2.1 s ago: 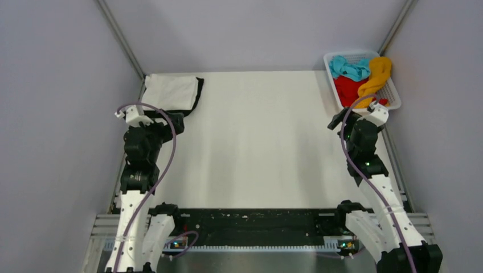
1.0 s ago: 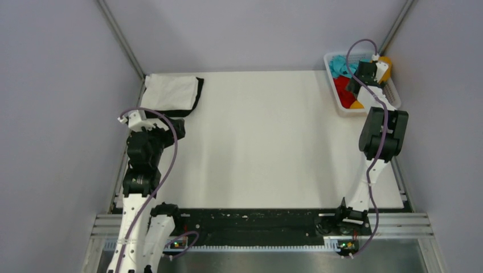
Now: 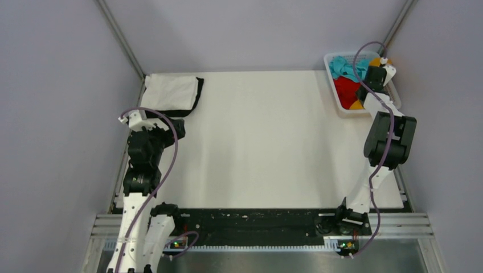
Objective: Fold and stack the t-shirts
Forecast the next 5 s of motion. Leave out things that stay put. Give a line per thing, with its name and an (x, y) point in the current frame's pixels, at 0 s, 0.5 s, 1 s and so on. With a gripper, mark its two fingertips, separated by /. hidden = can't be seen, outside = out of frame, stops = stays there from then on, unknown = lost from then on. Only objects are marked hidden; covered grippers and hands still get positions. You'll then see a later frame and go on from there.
orange t-shirt: (373, 81) (363, 78) (320, 77) (263, 112) (262, 163) (262, 163) (262, 163) (261, 163) (262, 147) (264, 124) (261, 129)
robot's left gripper: (163, 129)/(181, 120) (163, 129)/(182, 120) (165, 129)/(183, 119) (156, 140)/(172, 125) (184, 153)/(199, 140) (237, 143)/(254, 141) (240, 149)/(246, 149) (244, 147)/(244, 147) (226, 131)/(226, 131) (167, 102)/(167, 102) (134, 118)/(134, 118)
robot's right gripper: (362, 93)/(366, 96) (365, 79)/(366, 79) (336, 8)/(336, 8) (287, 56)/(289, 55) (288, 136)/(308, 138) (292, 162)/(312, 167) (289, 159)/(307, 165) (287, 161)/(302, 164) (297, 163)/(298, 163) (339, 93)/(340, 93) (361, 80)/(362, 80)

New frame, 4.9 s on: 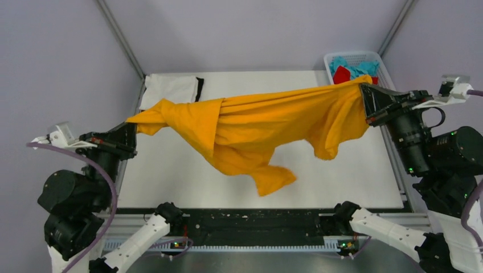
orange t-shirt: (260, 127) (263, 130) (261, 122) (264, 124) (268, 121) (268, 122) (271, 121) (275, 120) (267, 108) (256, 61) (259, 111)
robot's left gripper: (132, 118)/(132, 118) (136, 122)/(136, 122) (159, 104)/(159, 104) (194, 79)/(194, 79) (197, 102)/(216, 98) (220, 156)/(240, 157) (236, 152)/(236, 152) (181, 88)/(181, 88) (173, 64)/(173, 64) (170, 40)/(170, 40) (179, 131)/(180, 131)
robot's right gripper: (364, 81)/(365, 81) (359, 82)/(359, 82) (340, 72)/(340, 72) (322, 86)/(322, 86) (314, 91)/(314, 91) (313, 106)/(313, 106) (313, 110)/(313, 110) (349, 65)/(350, 65) (358, 45)/(359, 45) (335, 34)/(336, 34) (334, 104)/(335, 104)

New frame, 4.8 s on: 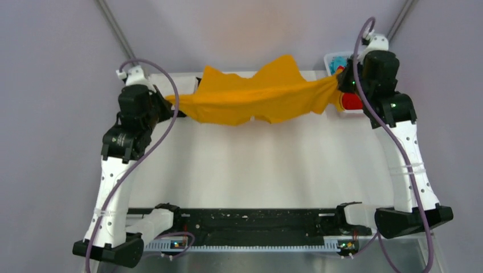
orange t-shirt: (257, 97) (265, 140) (263, 143) (262, 143) (262, 145) (264, 142) (263, 140) (262, 137) (262, 129) stops
robot's left gripper: (169, 103)/(169, 103) (180, 152)/(199, 144) (210, 127)/(228, 120) (228, 131)/(244, 124) (250, 178)/(268, 173) (258, 166)/(278, 162) (212, 153)/(230, 144) (211, 149)/(227, 138) (199, 158)/(216, 146) (182, 172)/(199, 158) (179, 175)/(195, 162)
robot's right gripper: (339, 75)/(340, 75) (322, 128)/(344, 128) (305, 139)/(327, 143) (299, 155)/(319, 161) (276, 109)/(295, 112) (268, 103)/(286, 101) (285, 146)/(306, 148) (290, 137)/(310, 141) (301, 129)/(322, 134) (309, 164)/(325, 170) (313, 169)/(313, 169)

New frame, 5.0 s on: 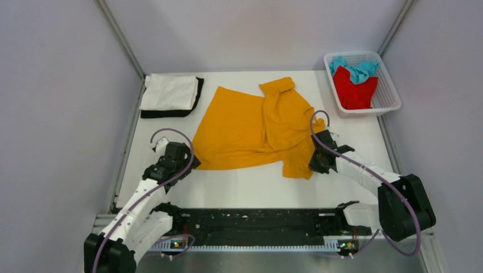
robot's left gripper: (179, 175)/(196, 162) (178, 177)/(195, 163) (184, 174)/(202, 161) (211, 143)/(227, 132) (229, 101)/(244, 93) (224, 107)/(238, 97) (204, 109)/(217, 97) (202, 119)/(221, 110) (186, 193)/(200, 182) (197, 185)/(198, 184) (198, 181)/(198, 181)
robot's right gripper: (313, 169)/(313, 169) (328, 172)/(331, 172) (307, 161)/(330, 162) (296, 143)/(316, 151) (283, 103)/(301, 110) (287, 96)/(302, 104) (291, 94)/(307, 102) (299, 109)/(318, 116) (317, 152)/(336, 164) (318, 158)/(336, 171) (316, 162)/(335, 173)

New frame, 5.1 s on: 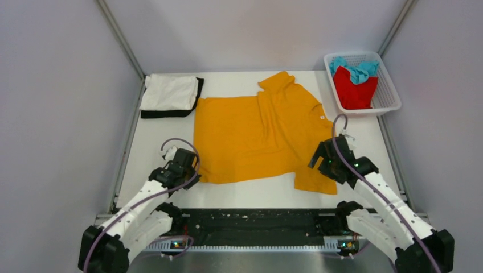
orange t-shirt: (266, 136) (266, 136) (265, 137) (263, 144) (265, 148) (265, 144) (265, 137) stops
robot's left gripper: (197, 179)/(197, 179) (192, 178)/(192, 178) (192, 177)/(192, 177) (189, 182)/(189, 182) (187, 185)/(187, 185) (191, 169)/(191, 169) (186, 155)/(186, 155) (186, 148)/(186, 148) (181, 146)/(196, 131) (193, 156)/(209, 143) (194, 158)/(210, 145)
robot's right gripper: (311, 164)/(331, 174) (318, 183)/(334, 194) (323, 189)/(323, 190) (309, 208)/(309, 208) (317, 209)/(317, 210) (321, 183)/(321, 183) (319, 149)/(319, 149) (314, 138)/(315, 138) (298, 127)/(316, 135) (290, 145)/(308, 152) (278, 122)/(294, 132)

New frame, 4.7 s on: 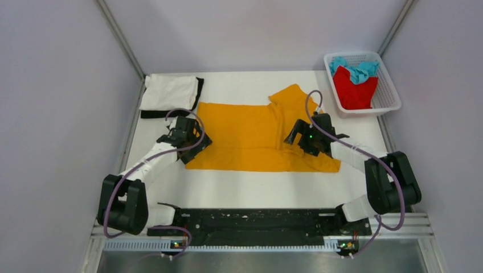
orange t-shirt: (266, 136) (266, 138) (266, 140) (267, 155) (269, 161) stops
robot's left gripper: (194, 157)/(210, 144) (195, 152)/(211, 140) (205, 150)/(220, 138) (204, 171)/(219, 159) (193, 170)/(209, 157) (186, 150)/(202, 137) (193, 130)/(203, 123) (200, 127)/(200, 127) stops
robot's right gripper: (285, 141)/(302, 149) (281, 117)/(297, 127) (293, 141)/(311, 151) (305, 165)/(322, 177) (298, 168)/(315, 179) (278, 145)/(295, 154) (287, 111)/(305, 120) (290, 104)/(308, 112) (293, 90)/(311, 95) (299, 102)/(311, 104) (308, 109)/(309, 109)

